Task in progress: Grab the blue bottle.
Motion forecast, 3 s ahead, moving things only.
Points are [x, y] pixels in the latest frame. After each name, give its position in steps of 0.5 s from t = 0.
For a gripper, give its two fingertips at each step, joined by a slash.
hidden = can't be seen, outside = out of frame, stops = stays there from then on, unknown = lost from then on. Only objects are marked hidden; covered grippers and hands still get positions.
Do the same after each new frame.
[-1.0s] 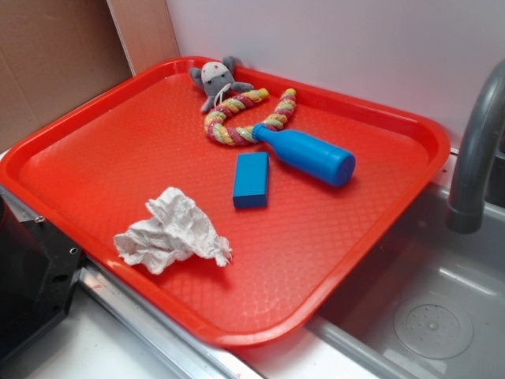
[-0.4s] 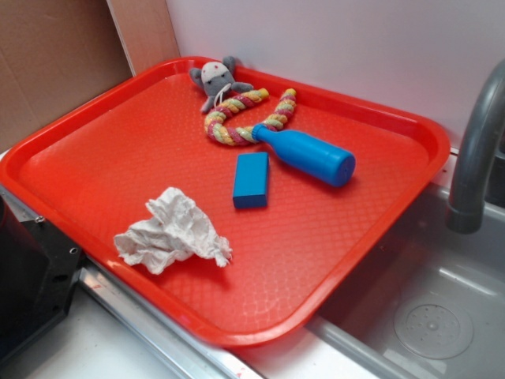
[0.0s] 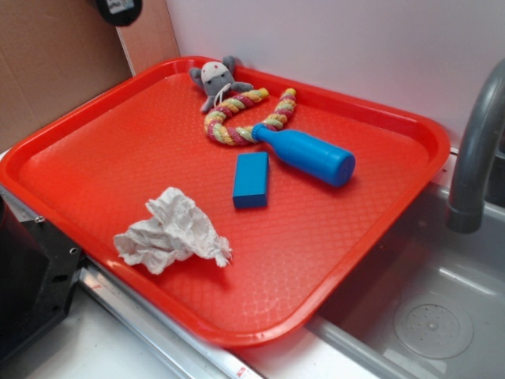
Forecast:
blue plastic bottle: [307, 154] [307, 154] [307, 154] [307, 154] [307, 154] [252, 102] [196, 49]
blue rectangular block: [251, 180] [251, 180] [251, 180] [251, 180] [251, 180] [242, 183] [233, 185]
robot's right gripper: outside/[119, 9] outside/[178, 29] [287, 25]/[270, 70] [337, 93]/[295, 137] [343, 146]/[301, 184] [326, 178]/[291, 212] [264, 96]/[240, 135]

